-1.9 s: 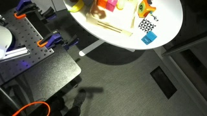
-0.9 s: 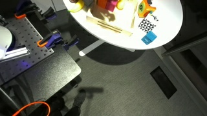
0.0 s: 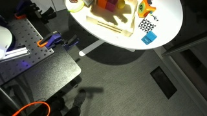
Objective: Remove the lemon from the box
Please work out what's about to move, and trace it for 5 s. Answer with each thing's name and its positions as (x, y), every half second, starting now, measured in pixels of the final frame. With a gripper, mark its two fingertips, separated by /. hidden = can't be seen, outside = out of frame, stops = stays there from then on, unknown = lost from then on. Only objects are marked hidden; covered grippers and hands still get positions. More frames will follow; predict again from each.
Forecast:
black robot gripper: outside outside outside outside outside (132, 4)/(119, 0) (130, 8)/(117, 1) (129, 9)/(117, 2) (128, 8)/(118, 3) (127, 8)/(118, 3) (128, 5)/(120, 1)

